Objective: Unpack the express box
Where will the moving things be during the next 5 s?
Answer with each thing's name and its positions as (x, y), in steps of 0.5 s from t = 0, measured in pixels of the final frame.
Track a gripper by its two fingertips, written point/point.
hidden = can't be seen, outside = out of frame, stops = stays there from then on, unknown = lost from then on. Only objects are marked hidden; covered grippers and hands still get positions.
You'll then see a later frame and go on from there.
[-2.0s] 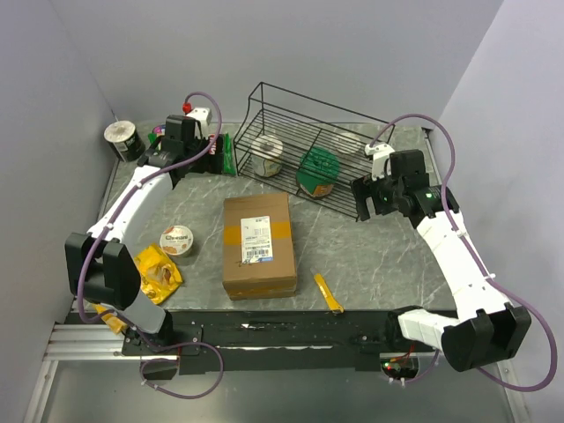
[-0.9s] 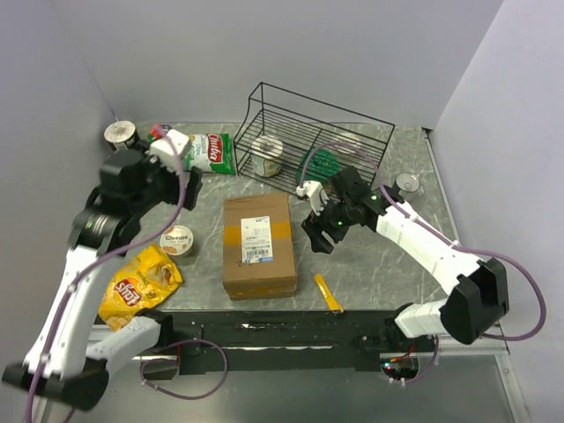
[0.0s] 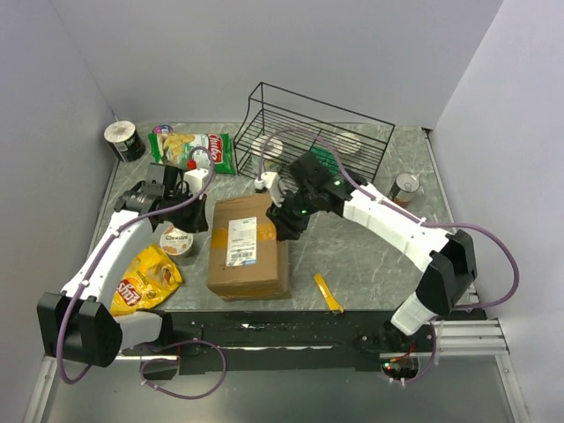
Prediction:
brown cardboard box: (249, 247) (223, 252) (211, 252) (196, 239) (187, 224) (190, 226) (207, 232) (234, 230) (238, 226) stops
white yogurt cup: (176, 241) (175, 241) (171, 238) (166, 232) hidden hidden (145, 225) stops
yellow Lay's chip bag: (138, 286) (138, 286) (132, 284) (126, 280) (127, 279) stops
robot's left gripper: (208, 228)/(208, 228) (188, 226)/(188, 226) (186, 225)/(186, 225) (188, 204)/(188, 204) (139, 178)/(156, 173) (141, 202)/(160, 199) (170, 214)/(184, 212) (185, 203)/(201, 201) (158, 202)/(184, 202) (149, 197)/(178, 198) (140, 193)/(172, 195)
robot's right gripper: (277, 239)/(281, 228) (250, 247)/(252, 235) (233, 248)/(236, 235) (199, 229)/(204, 214) (194, 202)/(204, 181) (243, 207)/(250, 193) (252, 232)/(256, 224) (260, 185)/(266, 177) (320, 244)/(330, 228) (322, 282)/(334, 267) (321, 294)/(334, 281)

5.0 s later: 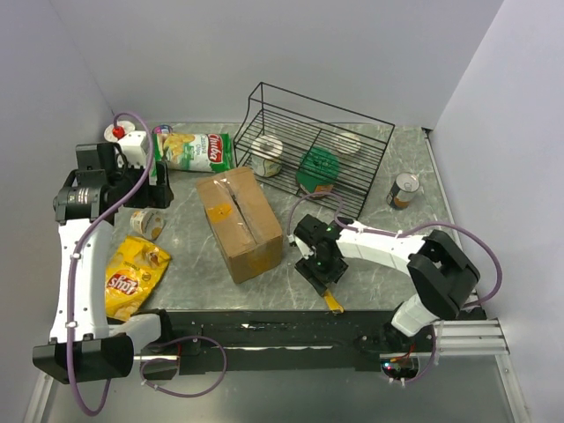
yellow utility knife: (328, 293) (327, 293) (326, 282) (305, 214) (302, 188) (303, 194) (302, 197) (307, 198) (305, 194) (304, 155) (307, 135)
robot's left gripper: (140, 193)/(172, 195) (137, 189)/(170, 192) (145, 178)/(177, 188) (193, 134)/(216, 172) (279, 184)/(278, 220) (282, 170)/(281, 192) (293, 180)/(289, 194) (295, 181)/(293, 187) (290, 184)/(290, 185) (288, 157)/(288, 157) (292, 164)/(292, 164)
robot's right gripper: (321, 294)/(334, 281) (323, 300)/(330, 291) (323, 285)/(326, 280) (302, 217)/(306, 213) (299, 194)/(302, 190) (299, 203)/(300, 198) (297, 201)/(299, 197) (299, 201)/(301, 197) (302, 196)/(305, 189) (341, 169)/(362, 144) (323, 171)/(329, 147)

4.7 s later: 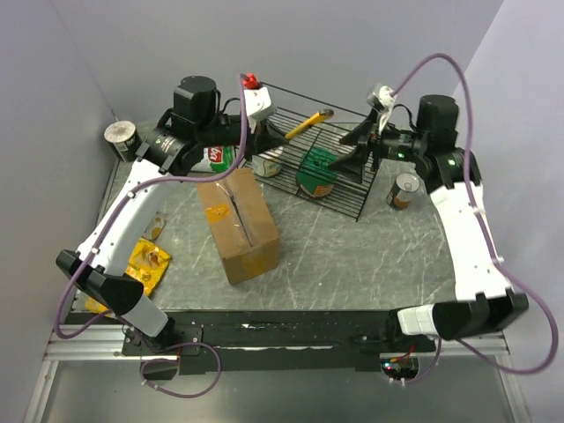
brown cardboard box: (238, 226) (238, 226) (238, 226) (238, 226) (238, 226) (238, 226) (238, 226) (244, 224) (253, 221) stops
yellow utility knife: (307, 125) (308, 144) (309, 163) (310, 165) (311, 163) (311, 162) (318, 168) (321, 165) (322, 153) (315, 157) (313, 154)
robot's left gripper: (289, 141)/(289, 141) (290, 174)/(290, 175) (292, 181)/(292, 181) (295, 177)/(295, 177) (296, 179)/(296, 179) (296, 177)/(296, 179) (219, 158)/(232, 175) (205, 234)/(205, 234) (242, 243)/(243, 251) (207, 182)/(225, 201) (203, 177)/(224, 180)
robot's right gripper: (328, 165)/(339, 141) (312, 183)/(314, 155) (304, 188)/(305, 164) (300, 185)/(302, 167) (300, 178)/(301, 168) (300, 171)/(301, 168) (313, 164)/(315, 161) (315, 168)/(318, 166) (315, 154)/(318, 152) (309, 159)/(311, 157) (307, 156)/(309, 153)

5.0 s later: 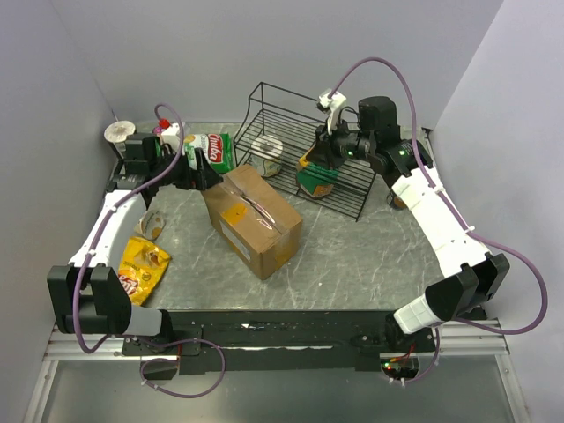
brown cardboard box: (253, 221) (265, 231) stops
yellow utility knife: (313, 154) (308, 148) (269, 171) (256, 173) (248, 176) (244, 180) (243, 184) (244, 184) (245, 183) (244, 183) (244, 178)
robot's left gripper: (201, 175)/(222, 179) (217, 199)/(232, 204) (213, 217)/(228, 217) (215, 216)/(228, 213) stops
robot's right gripper: (307, 156)/(309, 154) (302, 152)/(304, 149) (263, 175)/(265, 172) (245, 174)/(247, 171) (238, 180)/(240, 177) (235, 183)/(237, 180) (234, 187)/(236, 184) (232, 184)/(235, 181) (236, 187)/(238, 184) (234, 186)/(236, 183) (233, 180)/(235, 177)

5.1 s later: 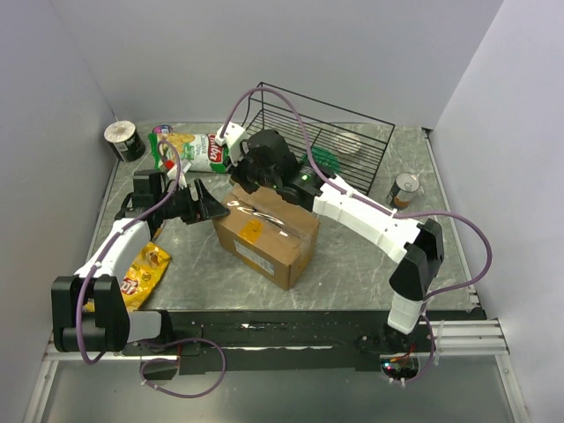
brown cardboard box: (267, 233) (267, 233) (267, 233) (267, 233) (267, 233) (268, 235) (273, 238) (278, 240) (267, 233) (256, 225) (256, 225)
yellow utility knife: (243, 175) (241, 179) (240, 182) (244, 188) (262, 198) (279, 209) (291, 217) (275, 202) (246, 188) (234, 182) (277, 197)
robot's left gripper: (215, 215)/(229, 211) (215, 215)/(229, 211) (215, 215)/(229, 211) (215, 215)/(227, 210) (215, 215)/(227, 209) (215, 215)/(227, 209) (217, 216)/(230, 210) (220, 205)/(232, 204) (207, 211)/(222, 212) (199, 196)/(215, 198) (199, 185)/(214, 183)
robot's right gripper: (232, 177)/(235, 174) (230, 182)/(232, 179) (229, 186)/(231, 183) (236, 192)/(238, 189) (257, 206)/(259, 203) (280, 218)/(282, 215) (291, 226)/(293, 224) (293, 221)/(295, 218) (237, 188)/(238, 185) (226, 187)/(227, 183) (293, 168)/(296, 165)

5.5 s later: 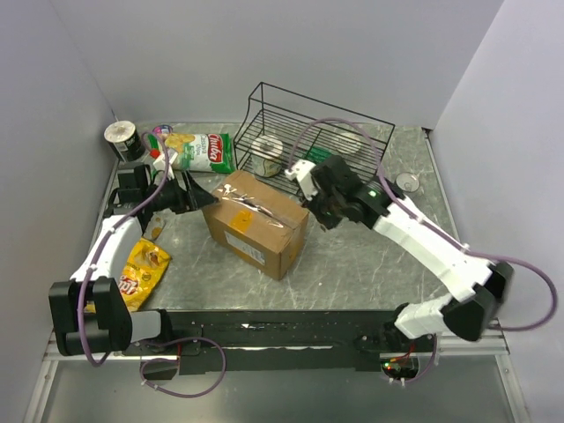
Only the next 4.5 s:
yellow utility knife: (320, 212) (304, 193) (305, 168) (283, 177) (268, 185) (270, 188) (270, 189) (267, 184) (269, 188) (276, 194)
robot's left gripper: (205, 202)/(218, 199) (200, 211)/(214, 212) (202, 174)/(215, 179) (216, 178)/(225, 179) (218, 185)/(226, 185) stops
robot's right gripper: (319, 218)/(322, 215) (294, 192)/(296, 189) (294, 168)/(296, 165) (267, 189)/(268, 185) (257, 193)/(258, 189) (262, 195)/(263, 192) (261, 195)/(262, 191) (259, 190)/(260, 187) (258, 193)/(259, 190) (267, 199)/(268, 195)

